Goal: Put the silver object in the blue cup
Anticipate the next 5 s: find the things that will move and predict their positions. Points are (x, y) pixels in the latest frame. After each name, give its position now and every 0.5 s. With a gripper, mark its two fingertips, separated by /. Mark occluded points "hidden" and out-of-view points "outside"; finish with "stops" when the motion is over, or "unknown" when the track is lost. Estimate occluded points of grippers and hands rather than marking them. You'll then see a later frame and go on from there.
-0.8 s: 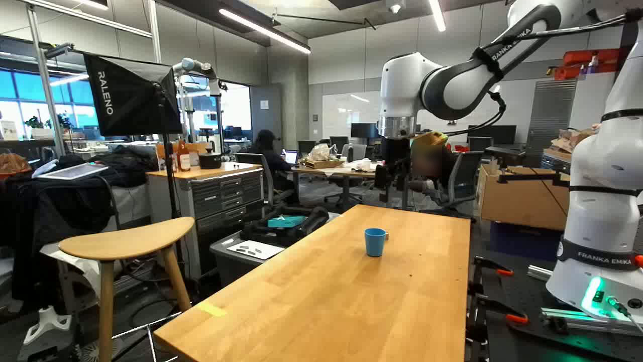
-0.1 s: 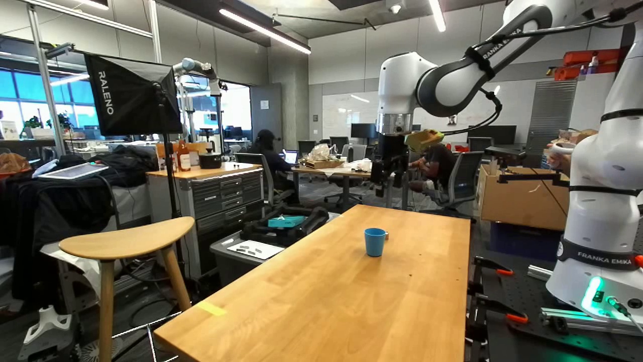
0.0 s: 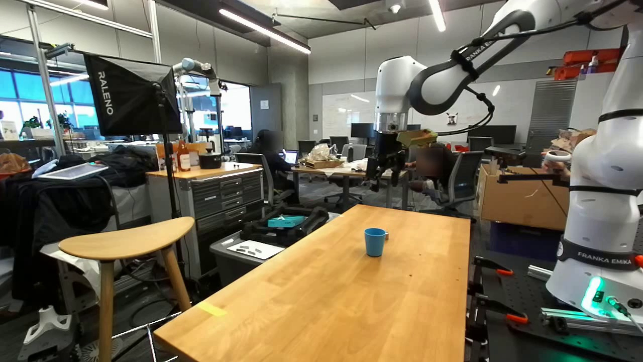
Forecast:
small silver object: (384, 236) (384, 236) (384, 236) (384, 236) (384, 236) (381, 231) (371, 220) (363, 211) (367, 214) (368, 220) (369, 226)
gripper: (393, 184)/(376, 191) (389, 191)/(369, 192) (388, 220)/(368, 221) (392, 233)/(371, 234) (395, 234)/(374, 235) (388, 237)/(379, 238) (373, 229)/(367, 229) (364, 214)/(357, 213) (376, 222)/(369, 221) (380, 233)/(373, 233) (373, 231)/(373, 231)

